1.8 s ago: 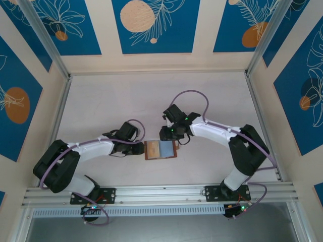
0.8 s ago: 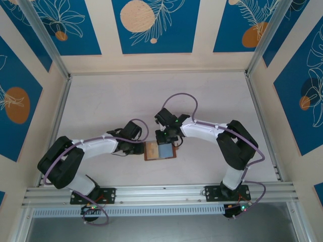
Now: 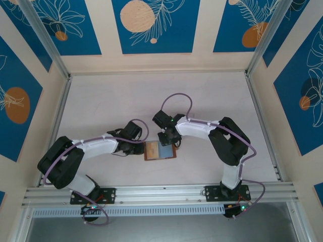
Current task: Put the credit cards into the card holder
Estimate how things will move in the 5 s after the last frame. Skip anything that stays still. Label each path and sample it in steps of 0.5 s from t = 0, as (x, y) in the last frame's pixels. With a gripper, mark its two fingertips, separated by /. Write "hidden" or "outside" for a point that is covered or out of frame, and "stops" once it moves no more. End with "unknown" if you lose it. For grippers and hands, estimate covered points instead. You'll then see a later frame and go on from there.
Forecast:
robot's left gripper: (139, 151)/(143, 151) (139, 151)/(143, 151) (140, 151)/(143, 151) (139, 151)/(143, 151) (135, 153)/(143, 152) (132, 152)/(143, 152) (143, 148)/(153, 149) (142, 150)/(150, 150) stops
robot's right gripper: (165, 142)/(169, 141) (164, 143)/(165, 143) (156, 140)/(157, 140) (146, 144)/(152, 144) (140, 142)/(146, 143) (144, 126)/(150, 127) (180, 116)/(186, 116) (184, 121)/(189, 122) (184, 120)/(186, 120) (182, 120)/(184, 120) (182, 118)/(182, 118)

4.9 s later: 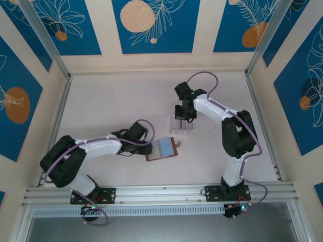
black credit card: (181, 122) (180, 122) (172, 127) (164, 134) (161, 138) (161, 141) (160, 146) (159, 148) (156, 149) (153, 150) (152, 150)
robot's left gripper: (143, 149)/(150, 150) (143, 150)/(150, 150) (143, 150)/(150, 150) (143, 150)/(149, 150) (143, 150)/(149, 150) (143, 150)/(149, 150) (143, 150)/(149, 150) (143, 150)/(149, 150) (143, 150)/(149, 150) (140, 150)/(147, 150) (142, 152)/(143, 152)
robot's right gripper: (181, 118)/(182, 118) (181, 118)/(182, 118) (185, 109)/(185, 109) (166, 131)/(167, 131) (163, 141)/(164, 141) (164, 139)/(164, 139) (164, 143)/(164, 143) (164, 147)/(164, 147) (158, 147)/(158, 147) stops

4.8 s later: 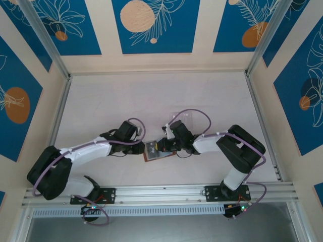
brown leather card holder: (159, 149) (159, 150) (159, 150) (159, 151) (160, 151) (160, 150) (160, 149) (160, 148) (160, 148) (159, 147) (151, 146)
robot's left gripper: (141, 149)/(143, 149) (143, 151)/(144, 151) (143, 152)/(145, 152) (143, 152)/(145, 152) (143, 151)/(145, 151) (144, 151)/(147, 152) (151, 150)/(154, 150) (135, 155)/(141, 153) (124, 147)/(132, 145) (127, 144)/(135, 143) (129, 142)/(136, 142)
robot's right gripper: (157, 147)/(157, 147) (157, 147)/(157, 147) (156, 148)/(156, 148) (158, 147)/(163, 147) (172, 144)/(181, 143) (181, 145)/(181, 145) (169, 139)/(169, 139) (146, 143)/(149, 143) (146, 134)/(153, 133) (173, 146)/(176, 146) (159, 146)/(162, 146)

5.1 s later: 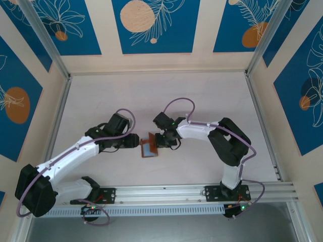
brown leather card holder: (149, 146) (149, 147) (148, 147) (146, 146) (146, 146) (147, 145) (146, 144) (181, 143) (173, 148) (168, 150) (168, 150)
robot's left gripper: (129, 142)/(137, 141) (127, 149)/(133, 148) (130, 152)/(134, 151) (134, 142)/(137, 141) (139, 145)/(141, 144) (139, 145)/(142, 144) (139, 145)/(142, 144) (126, 141)/(134, 140) (111, 145)/(120, 143) (125, 141)/(132, 141) (165, 142)/(169, 143)
robot's right gripper: (159, 146)/(161, 146) (157, 141)/(159, 141) (153, 144)/(154, 144) (149, 143)/(151, 143) (148, 143)/(152, 143) (151, 142)/(158, 142) (150, 143)/(150, 143) (185, 139)/(185, 139) (169, 147)/(172, 145) (161, 139)/(168, 137) (183, 138)/(190, 139)

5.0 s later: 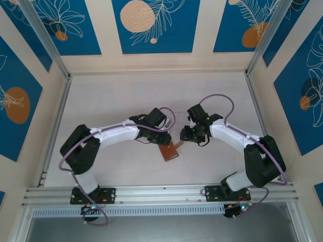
robot's left gripper: (165, 142)/(169, 142) (166, 145)/(169, 146) (166, 145)/(169, 146) (166, 145)/(169, 146) (166, 146)/(169, 146) (162, 146)/(167, 147) (161, 151)/(164, 151) stops
robot's right gripper: (183, 139)/(190, 140) (180, 140)/(185, 141) (180, 141)/(182, 141) (179, 140)/(179, 140) (172, 143)/(172, 143) (170, 144)/(170, 144) (169, 145)/(169, 145) stops

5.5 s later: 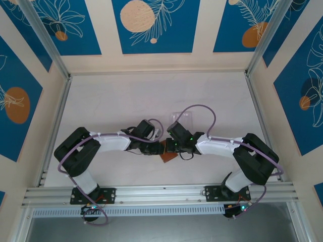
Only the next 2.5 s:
robot's left gripper: (161, 153)/(164, 152) (161, 153)/(164, 152) (160, 152)/(164, 151) (131, 119)/(146, 117) (81, 126)/(101, 121) (82, 122)/(100, 117)
robot's right gripper: (168, 147)/(169, 147) (169, 148)/(169, 148) (169, 147)/(172, 147) (177, 124)/(195, 125) (209, 117)/(227, 120) (208, 113)/(226, 114)

